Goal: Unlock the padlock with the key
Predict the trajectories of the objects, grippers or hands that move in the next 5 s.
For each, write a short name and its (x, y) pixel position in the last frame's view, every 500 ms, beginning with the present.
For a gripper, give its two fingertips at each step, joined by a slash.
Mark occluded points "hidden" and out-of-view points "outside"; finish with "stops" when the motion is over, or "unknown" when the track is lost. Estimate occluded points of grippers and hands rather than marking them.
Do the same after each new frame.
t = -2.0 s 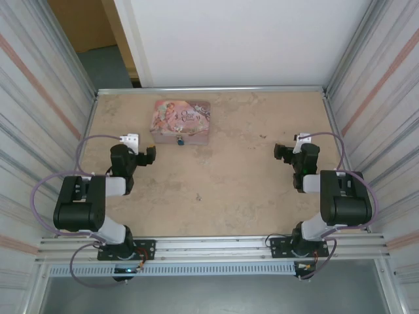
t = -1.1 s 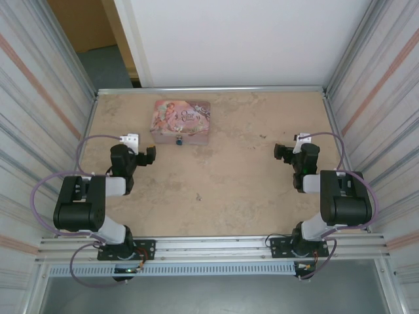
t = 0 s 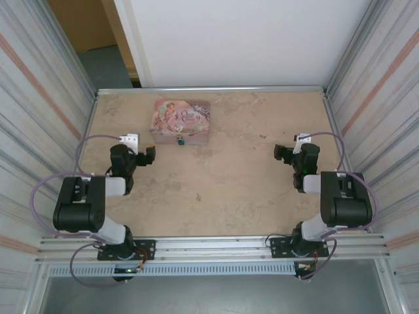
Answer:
pink tin box: (180, 122) (180, 122) (180, 122) (180, 122) (183, 123) (195, 129) (206, 135) (217, 145) stops
small blue padlock: (181, 141) (179, 141) (180, 141) (180, 141) (182, 142) (192, 149) (201, 156) (210, 166) (213, 167) (213, 167) hidden
robot's left gripper: (129, 144)/(151, 146) (118, 127)/(141, 126) (128, 128)/(148, 122) (142, 125)/(158, 118) (153, 124)/(166, 118) (165, 127)/(179, 123) (183, 138)/(199, 137) (189, 142)/(206, 142) (176, 132)/(195, 130) (163, 163)/(179, 161) (161, 179)/(175, 176)
robot's right gripper: (280, 145)/(301, 146) (283, 126)/(304, 131) (241, 128)/(258, 134) (212, 126)/(229, 133) (200, 122)/(212, 129) (207, 129)/(219, 135) (222, 148)/(236, 153) (227, 156)/(243, 162) (234, 154)/(252, 158) (213, 183)/(227, 181) (200, 200)/(210, 198)

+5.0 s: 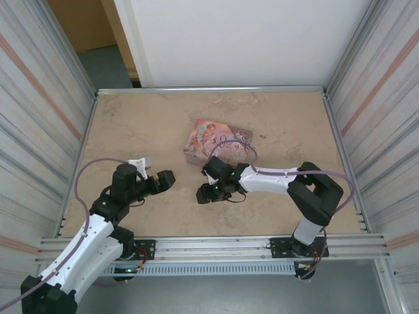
small metal key: hidden hidden hidden hidden hidden (207, 162) (205, 166) (207, 166) (204, 162) (200, 163) (198, 162)
robot's left gripper: (161, 180)/(175, 176) (161, 181)/(175, 176) (161, 181)/(175, 177) (161, 181)/(175, 177) (169, 171)/(178, 171) (191, 162)/(195, 168) (202, 163)/(205, 168) (206, 164)/(206, 165) (201, 160)/(201, 160) (199, 157)/(200, 157) (199, 157)/(199, 157)
robot's right gripper: (200, 200)/(210, 198) (197, 199)/(203, 198) (199, 198)/(202, 198) (198, 197)/(198, 197) (203, 180)/(203, 180) (208, 162)/(208, 162) (207, 167)/(207, 167) (206, 168)/(206, 168) (208, 162)/(211, 157) (199, 168)/(201, 163) (198, 166)/(200, 164)

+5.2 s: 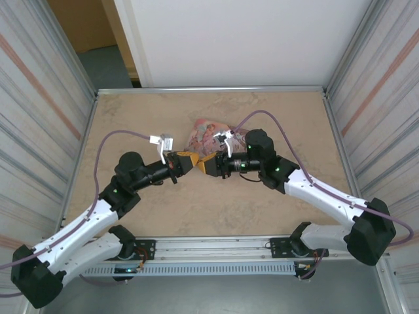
small metal key: (198, 162) (198, 161) (198, 161) (198, 160) (210, 158) (228, 155) (225, 154) stops
robot's left gripper: (198, 157)/(198, 157) (198, 157)/(198, 157) (198, 157)/(198, 157) (198, 156)/(198, 156) (193, 154)/(197, 158) (181, 164)/(192, 170) (182, 172)/(196, 178) (188, 174)/(202, 178) (194, 172)/(207, 175) (203, 169)/(215, 171) (206, 168)/(215, 169)
robot's right gripper: (199, 165)/(200, 163) (199, 162)/(200, 160) (198, 162)/(199, 161) (199, 161)/(199, 161) (209, 159)/(209, 159) (228, 154)/(228, 154) (225, 152)/(225, 152) stops

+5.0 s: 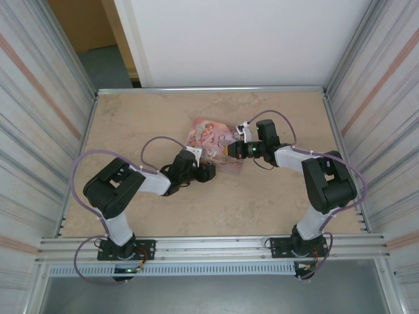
small metal key: (223, 152) (223, 152) (223, 153) (225, 156) (230, 163) (231, 175) (231, 187) (229, 182) (227, 177) (225, 175) (223, 174)
robot's left gripper: (206, 168)/(215, 169) (211, 169)/(219, 170) (213, 169)/(219, 170) (213, 168)/(217, 169) (214, 169)/(218, 169) (216, 170)/(220, 170) stops
robot's right gripper: (224, 151)/(224, 151) (224, 151)/(224, 151) (224, 151)/(224, 151) (224, 154)/(224, 154) (232, 162)/(232, 162) (234, 190)/(234, 190) (232, 188)/(232, 188) (227, 183)/(227, 183) (227, 178)/(227, 178) stops

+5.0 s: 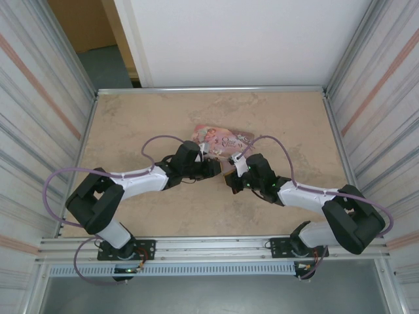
small metal key: (223, 174) (224, 173) (225, 172) (225, 170) (225, 168) (224, 167) (224, 165) (222, 167) (221, 169) (220, 170) (219, 172)
robot's left gripper: (219, 171)/(222, 170) (219, 170)/(222, 169) (219, 170)/(223, 168) (220, 168)/(224, 167) (220, 167)/(223, 166) (220, 166)/(224, 164) (221, 163)/(224, 162) (219, 169)/(223, 167) (219, 172)/(223, 171) (212, 174)/(220, 171) (193, 178)/(201, 173)
robot's right gripper: (224, 176)/(224, 176) (225, 174)/(225, 174) (225, 173)/(225, 173) (226, 171)/(226, 171) (224, 170)/(224, 170) (224, 167)/(224, 167) (223, 163)/(223, 163) (222, 170)/(222, 170) (222, 174)/(222, 174) stops

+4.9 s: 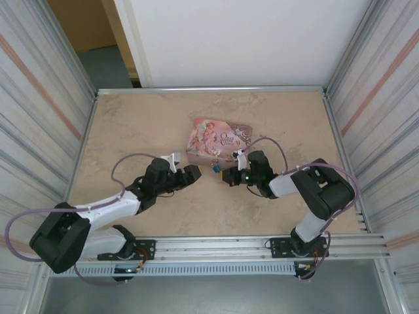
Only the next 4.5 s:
pink tin box: (219, 144) (217, 144) (216, 144) (216, 144) (215, 144) (215, 144) (215, 144) (215, 144) (213, 149) (210, 155)
small blue padlock: (216, 167) (215, 168) (214, 169) (213, 168) (213, 169) (212, 169) (212, 169) (212, 167) (207, 171) (203, 175)
small metal key: (219, 172) (217, 172) (216, 172) (215, 172) (215, 172) (214, 172) (215, 172) (214, 171) (209, 175) (205, 179)
robot's left gripper: (194, 177)/(202, 172) (192, 179)/(197, 173) (194, 180)/(198, 172) (203, 179)/(205, 172) (210, 172)/(211, 166) (212, 170)/(212, 167) (212, 169)/(212, 168) (211, 166)/(211, 165) (207, 171)/(207, 170) (200, 175)/(200, 174)
robot's right gripper: (219, 174)/(219, 174) (218, 174)/(218, 174) (215, 174)/(215, 174) (215, 174)/(215, 174) (214, 174)/(214, 174) (213, 174)/(213, 174) (215, 174)/(217, 175) (223, 173)/(232, 172) (221, 189)/(229, 172) (218, 188)/(223, 173)

